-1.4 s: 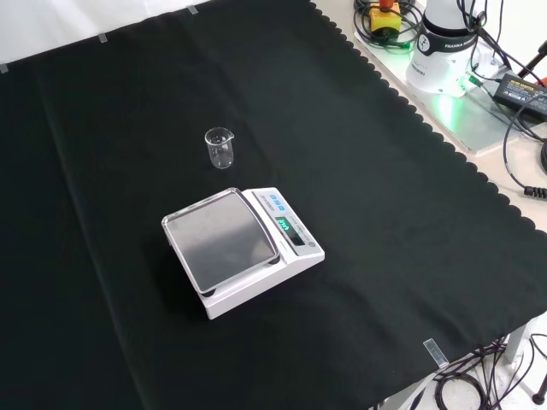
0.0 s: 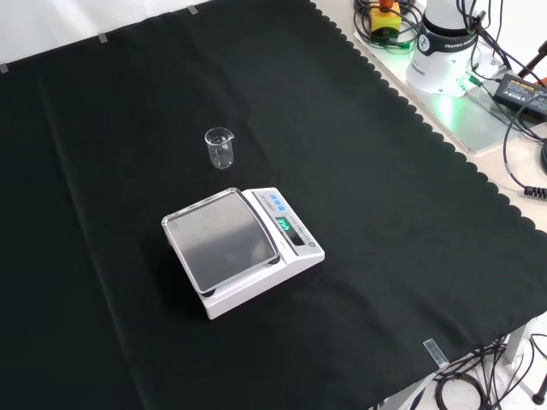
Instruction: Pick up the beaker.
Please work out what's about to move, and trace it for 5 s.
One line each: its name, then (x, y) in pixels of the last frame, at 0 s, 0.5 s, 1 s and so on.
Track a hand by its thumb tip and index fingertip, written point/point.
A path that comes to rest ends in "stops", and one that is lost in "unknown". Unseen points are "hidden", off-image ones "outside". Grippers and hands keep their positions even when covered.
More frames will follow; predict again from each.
white five-fingered robot hand: outside (284, 11)/(202, 0) (267, 40)/(185, 27) (250, 70)/(173, 60) (242, 92)/(170, 85) (239, 110)/(171, 104) (235, 127)/(172, 123) (238, 138)/(175, 135) (243, 148)/(180, 144) (246, 156)/(186, 149) (247, 158)/(190, 151)

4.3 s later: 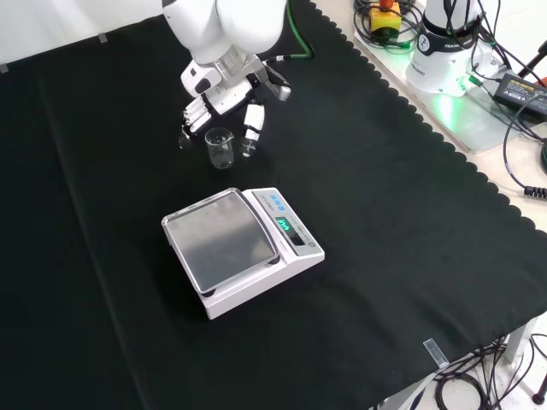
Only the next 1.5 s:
white five-fingered robot hand: (246, 155)/(184, 148) (247, 157)/(188, 150) (248, 160)/(193, 152) (246, 159)/(203, 152)

